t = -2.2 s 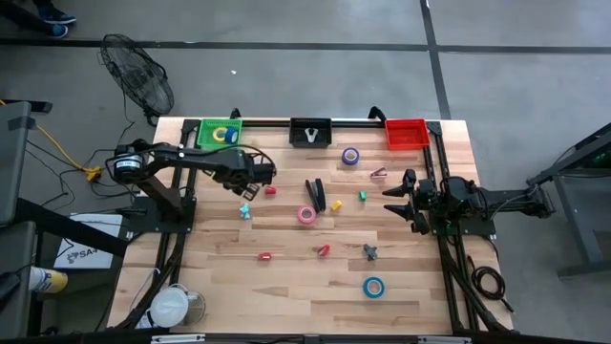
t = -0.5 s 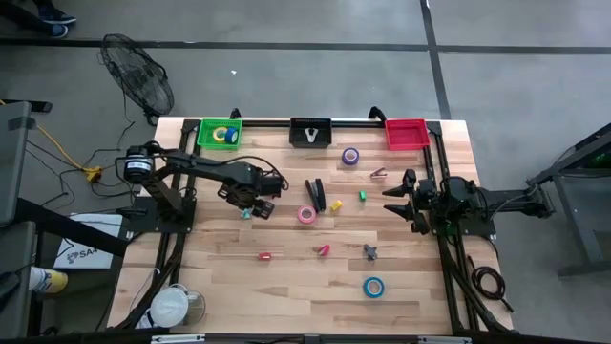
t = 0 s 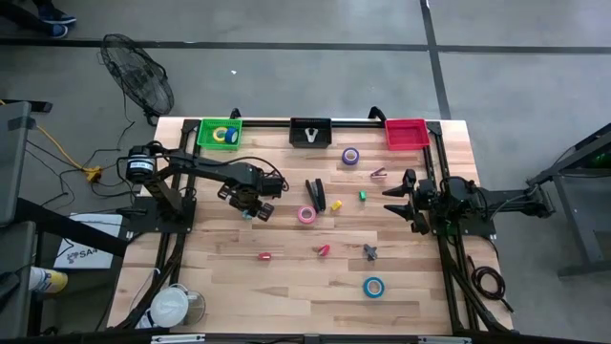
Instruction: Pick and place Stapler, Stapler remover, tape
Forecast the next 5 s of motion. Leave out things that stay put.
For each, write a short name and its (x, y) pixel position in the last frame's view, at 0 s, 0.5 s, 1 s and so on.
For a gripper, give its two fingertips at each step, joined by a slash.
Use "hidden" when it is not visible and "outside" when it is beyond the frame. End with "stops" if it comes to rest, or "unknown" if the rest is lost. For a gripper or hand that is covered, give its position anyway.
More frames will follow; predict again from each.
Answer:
teal staple remover: (247, 212) (249, 211) hidden hidden hidden hidden hidden hidden (301, 138) stops
robot's left gripper: (243, 210)/(249, 213) (246, 210)/(250, 212) (268, 180)/(272, 183) (294, 138)/(298, 140) (303, 125)/(307, 127) (300, 123)/(305, 125) (301, 125)/(311, 132) (295, 161)/(298, 172) (299, 185)/(303, 198) (294, 196)/(302, 207) (298, 197)/(307, 207)

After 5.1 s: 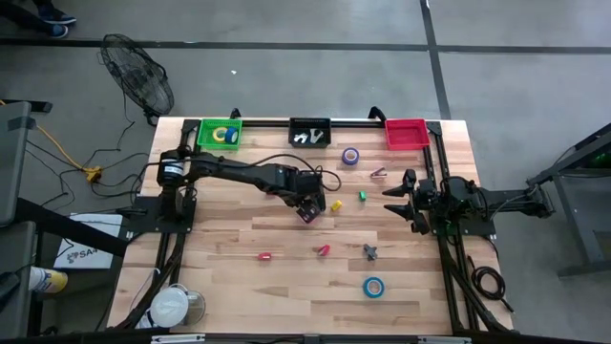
robot's left gripper: (299, 197)/(307, 207) (296, 201)/(305, 211) (296, 206)/(298, 209) (280, 187)/(281, 189) (248, 147)/(250, 148) (217, 131)/(219, 132) (210, 126)/(211, 127) (208, 123)/(211, 123) (210, 124)/(213, 125) stops

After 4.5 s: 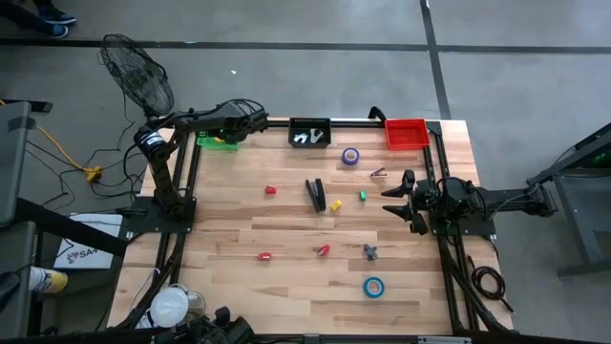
robot's left gripper: (210, 126)/(213, 126) (207, 127)/(216, 127) (211, 127)/(222, 130) (222, 129)/(234, 132) (245, 157)/(256, 164) (253, 188)/(263, 197) (254, 188)/(264, 198) (264, 193)/(272, 204) (285, 213)/(289, 226) stops
robot's right gripper: (383, 207)/(381, 195) (383, 207)/(381, 195) (383, 207)/(381, 195) (383, 207)/(381, 195) (383, 207)/(381, 195) (383, 207)/(381, 195) (383, 207)/(381, 195) (383, 200)/(382, 191) (373, 207)/(374, 198) (371, 246)/(375, 235) (379, 289)/(384, 278)

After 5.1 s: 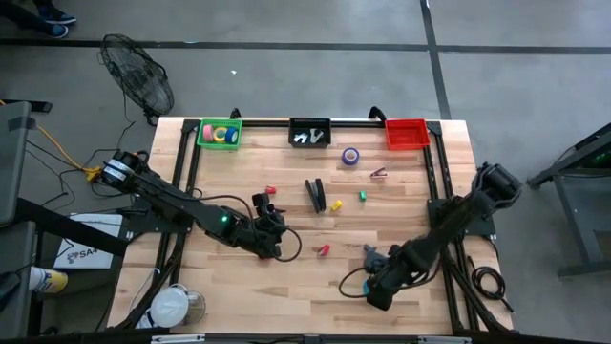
light blue tape roll: (373, 287) (373, 287) hidden hidden hidden hidden (319, 259) (315, 262) (314, 263) (307, 267) (307, 267)
robot's left gripper: (286, 211)/(289, 225) (286, 211)/(289, 225) (285, 213)/(288, 227) (284, 213)/(287, 226) (284, 213)/(287, 226) (285, 213)/(288, 227) (302, 224)/(303, 239) (312, 240)/(309, 256) (316, 250)/(311, 266) (318, 253)/(312, 268) (316, 257)/(314, 262)
robot's right gripper: (379, 293)/(384, 282) (378, 296)/(382, 284) (367, 302)/(370, 289) (368, 305)/(370, 292) (370, 301)/(371, 294) (354, 283)/(354, 281) (319, 272)/(319, 269) (311, 272)/(311, 269) (310, 273)/(310, 271) (304, 278)/(303, 275) (303, 277)/(303, 275)

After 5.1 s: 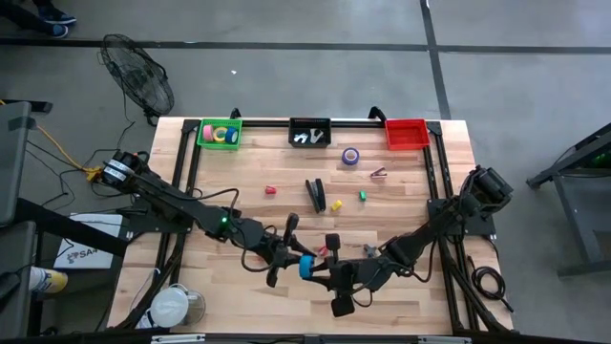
light blue tape roll: (306, 267) (305, 264) (303, 227) (290, 186) hidden (232, 135) hidden hidden hidden hidden hidden
robot's left gripper: (316, 258)/(315, 261) (315, 255)/(314, 258) (307, 217)/(307, 220) (283, 165)/(284, 167) (243, 121)/(245, 122) (219, 108)/(222, 109) (214, 112)/(216, 113) (213, 119)/(215, 120) (214, 124)/(218, 126) (210, 123)/(220, 127) (218, 124)/(228, 128)
robot's right gripper: (303, 276)/(303, 274) (305, 286)/(303, 271) (325, 261)/(326, 246) (334, 214)/(341, 202) (340, 195)/(347, 185) (337, 193)/(344, 183) (332, 196)/(338, 185) (331, 199)/(337, 189) stops

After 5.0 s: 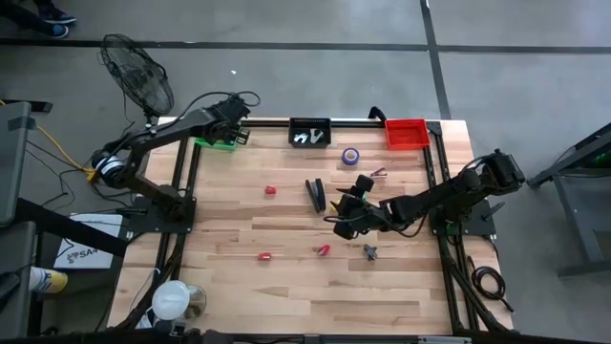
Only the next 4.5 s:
robot's left gripper: (218, 124)/(228, 128) (237, 126)/(247, 131) (259, 153)/(262, 163) (263, 176)/(264, 186) (270, 178)/(269, 189) (272, 181)/(270, 196) (270, 183)/(268, 198) (269, 189)/(268, 197) stops

